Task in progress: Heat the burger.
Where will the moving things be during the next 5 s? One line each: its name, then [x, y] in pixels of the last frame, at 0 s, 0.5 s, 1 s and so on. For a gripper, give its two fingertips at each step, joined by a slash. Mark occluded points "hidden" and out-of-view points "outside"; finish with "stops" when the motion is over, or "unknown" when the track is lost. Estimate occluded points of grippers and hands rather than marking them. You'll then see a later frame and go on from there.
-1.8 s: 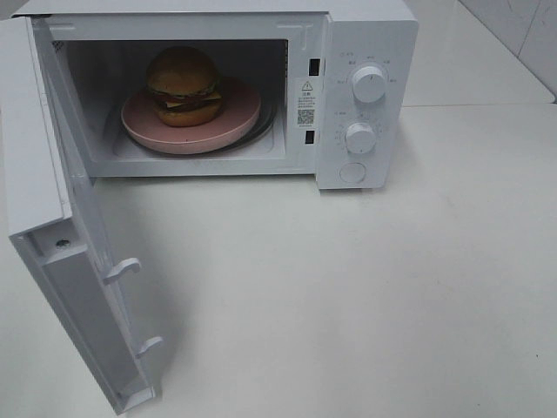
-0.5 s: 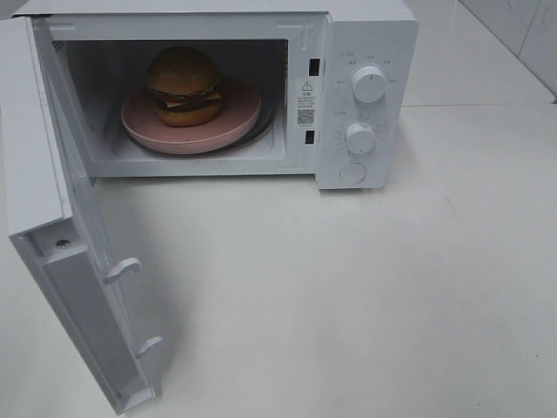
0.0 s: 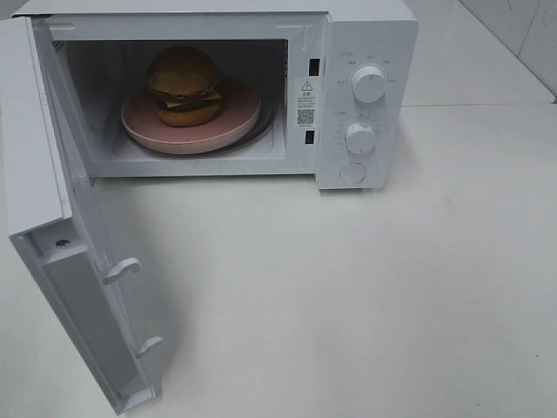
white microwave door: [71, 209] [71, 209] [71, 209] [71, 209] [71, 209] [71, 209] [77, 208] [121, 185] [168, 143] [177, 116] [177, 108]
left gripper: outside outside outside outside outside outside [31, 167]/[34, 176] [73, 159]/[76, 168] [129, 128]/[134, 137] [174, 100]/[180, 107] [208, 89]/[215, 94]

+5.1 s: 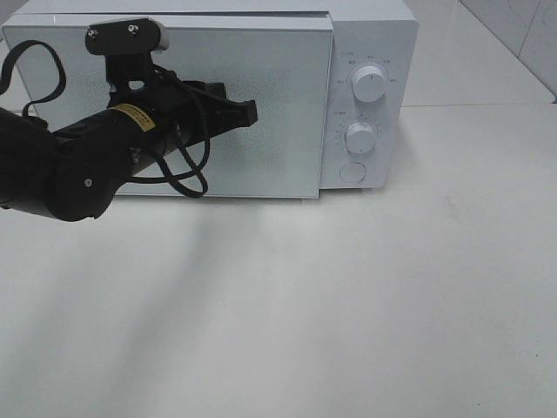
left gripper: [217, 87]/[224, 91] [241, 85]/[249, 89] [238, 151]/[241, 156] [235, 216]/[233, 222] [232, 281]/[225, 289] [84, 250]/[76, 259] outside outside outside outside outside

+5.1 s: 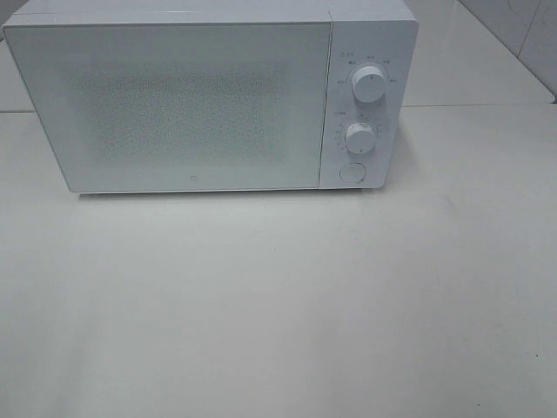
right gripper: outside outside outside outside outside outside [514, 83]/[520, 73] [474, 132]/[500, 124] [418, 173]/[483, 168] [374, 186]/[435, 179] [361, 167]/[418, 162]

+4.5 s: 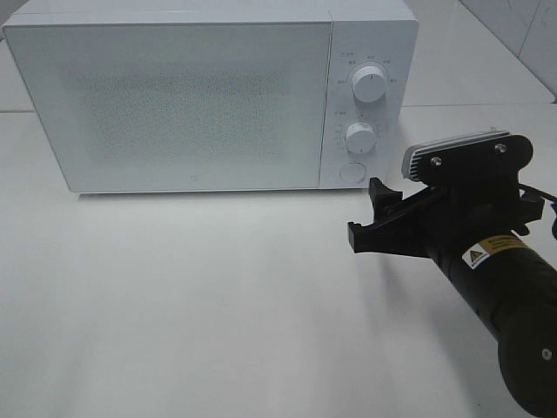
right gripper: [374, 186]/[435, 179] [361, 167]/[418, 162] [348, 147]/[400, 145] [337, 133]/[388, 132] [335, 124]/[385, 122] [333, 130]/[383, 127] [336, 137]/[380, 134] [344, 138]/[375, 135] [345, 135]/[375, 138] [351, 128]/[370, 146] [358, 124]/[363, 151]

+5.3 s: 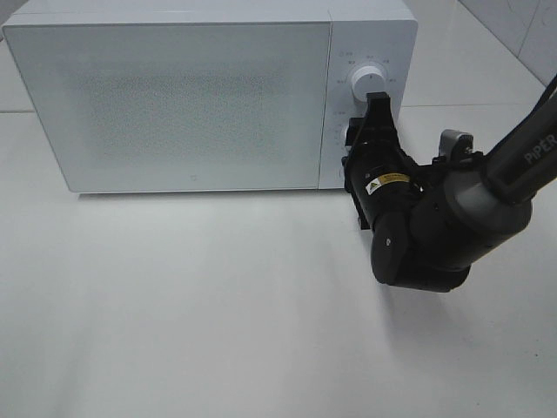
right gripper: [359, 124]/[360, 152] [363, 124]/[357, 152] [363, 124]/[357, 152] [361, 123]/[358, 155] [356, 122]/[357, 160] [355, 119]/[362, 165] [347, 149]/[366, 149] [341, 204]/[355, 165] [387, 249]/[390, 213] [463, 283]/[461, 261] [508, 303]/[504, 289]

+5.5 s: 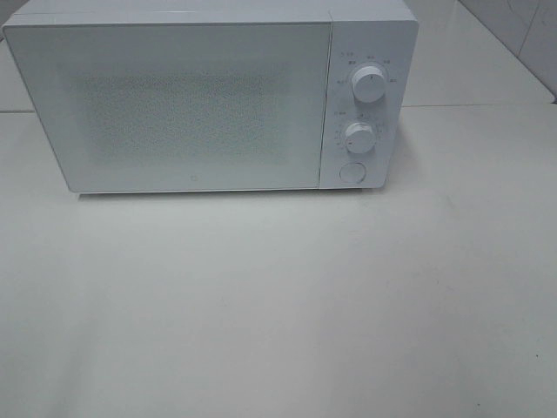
right gripper: outside outside outside outside outside outside [531, 91]/[537, 77] [514, 108]/[520, 96] [456, 148]/[462, 139] [388, 177]/[394, 171] [377, 176]/[384, 172]

